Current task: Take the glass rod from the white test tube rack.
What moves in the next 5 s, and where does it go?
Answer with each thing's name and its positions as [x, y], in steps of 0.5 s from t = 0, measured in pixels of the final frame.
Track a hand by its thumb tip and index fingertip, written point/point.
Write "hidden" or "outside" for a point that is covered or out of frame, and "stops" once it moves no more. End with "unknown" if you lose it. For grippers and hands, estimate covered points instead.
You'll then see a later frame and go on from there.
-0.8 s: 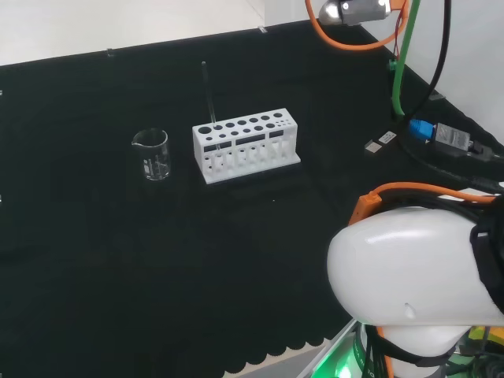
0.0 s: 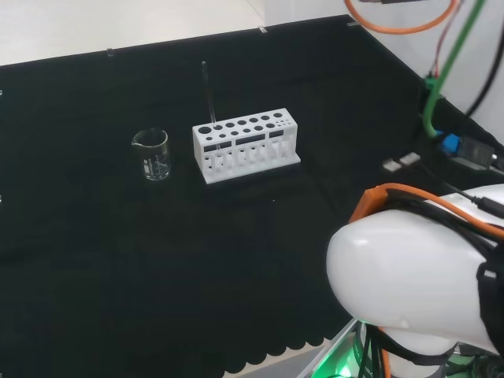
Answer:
robot hand with white fingertips: outside outside outside outside outside outside outside [184, 2]/[184, 0] [178, 10]/[178, 0] [180, 28]/[178, 0] [184, 34]/[182, 5]

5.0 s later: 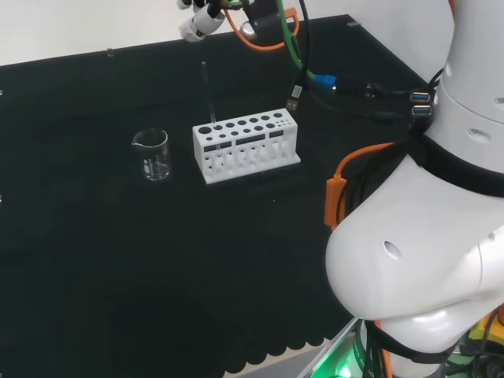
clear glass rod: [212, 112] [212, 112] [212, 112] [212, 112] [212, 112] [212, 112] [212, 112] [212, 110] [214, 100] [217, 88] [212, 76]
robot hand with white fingertips: [184, 34]/[182, 5] [189, 52]/[187, 26] [194, 64]/[192, 41] [197, 72]/[196, 53] [197, 77]/[198, 61] [199, 79]/[200, 67] [205, 81]/[203, 73] [208, 78]/[202, 74] [213, 69]/[205, 66] [220, 60]/[211, 59] [216, 50]/[208, 49]

